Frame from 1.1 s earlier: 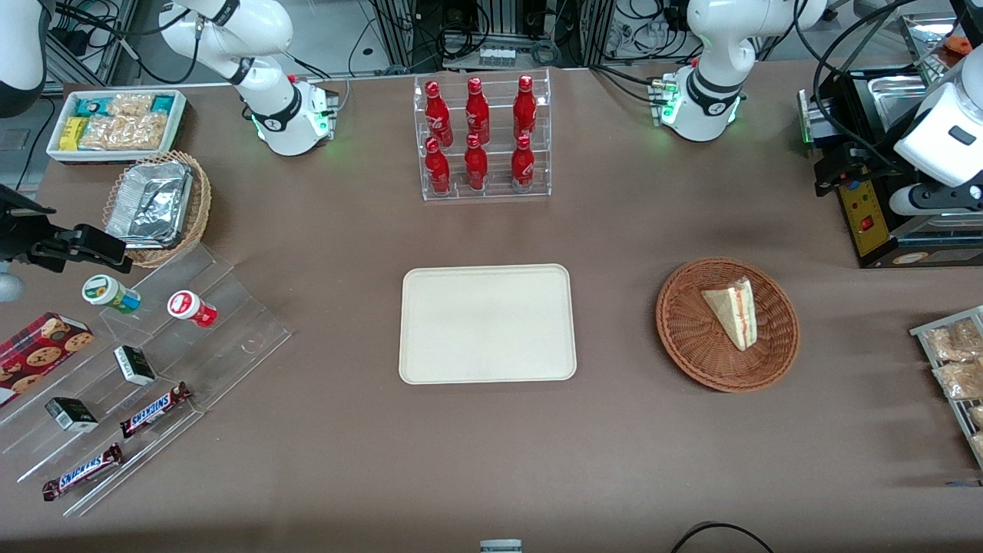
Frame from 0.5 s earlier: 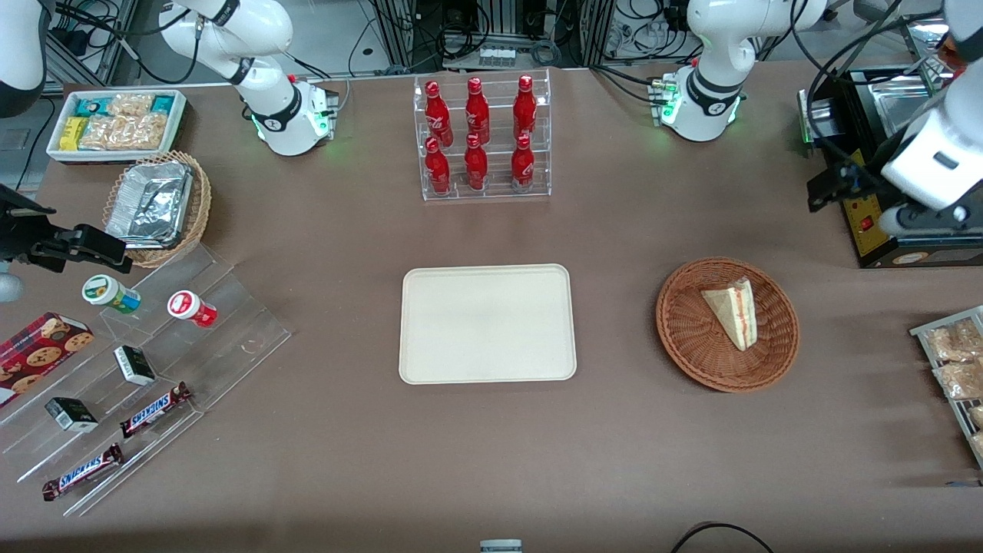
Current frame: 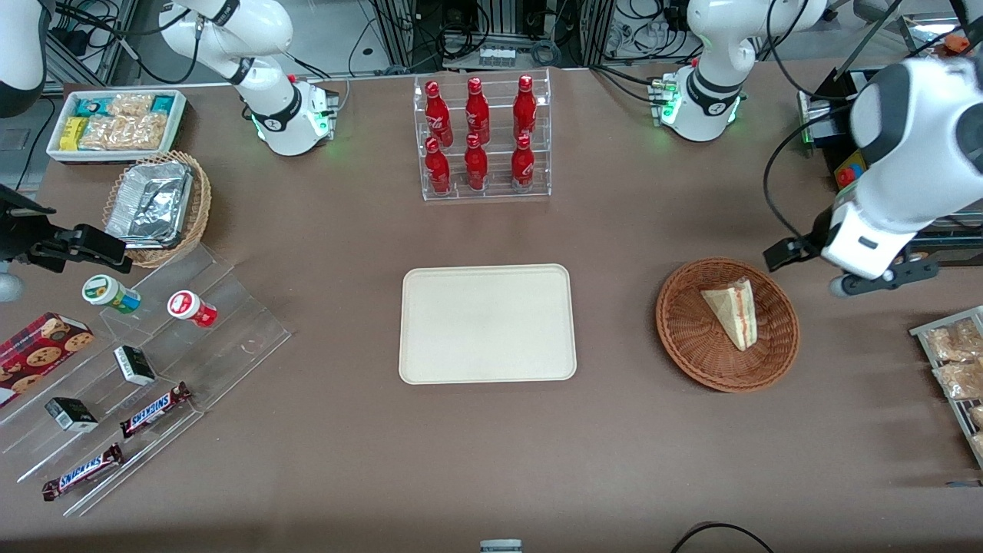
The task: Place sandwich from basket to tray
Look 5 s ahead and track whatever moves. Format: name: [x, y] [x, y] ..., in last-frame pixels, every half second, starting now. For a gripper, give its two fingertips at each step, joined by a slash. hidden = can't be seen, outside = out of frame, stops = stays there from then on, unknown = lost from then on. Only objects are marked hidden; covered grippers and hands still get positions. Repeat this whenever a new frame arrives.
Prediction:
triangular sandwich: [734, 312] [734, 312] [734, 312] [734, 312] [738, 314] [743, 318] [738, 321] [669, 318] [581, 321] [531, 323] [530, 325]
gripper: [772, 266]/[823, 254] [746, 287]/[790, 273] [739, 300]/[779, 286] [731, 305]/[769, 290] [721, 302]/[756, 288] [728, 302]/[741, 297] [746, 305]/[753, 302] [670, 299]/[678, 298] [579, 298]/[587, 297] [532, 303]/[539, 303] [528, 311]/[535, 311]

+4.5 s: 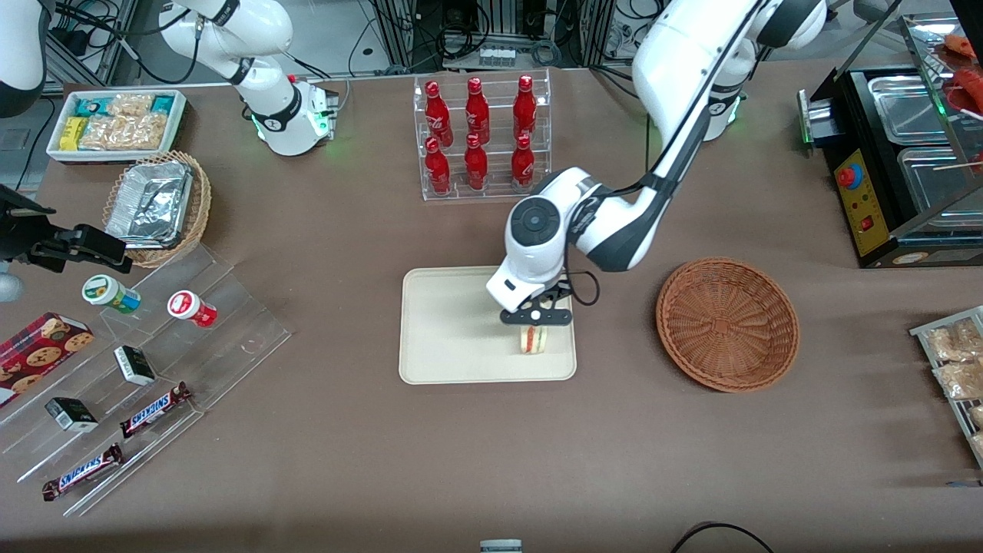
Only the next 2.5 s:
gripper: [533, 302]/[541, 302] [528, 310]/[536, 311] [517, 314]/[538, 314] [509, 320]/[552, 318] [572, 347]/[621, 340] [682, 329]/[737, 323]

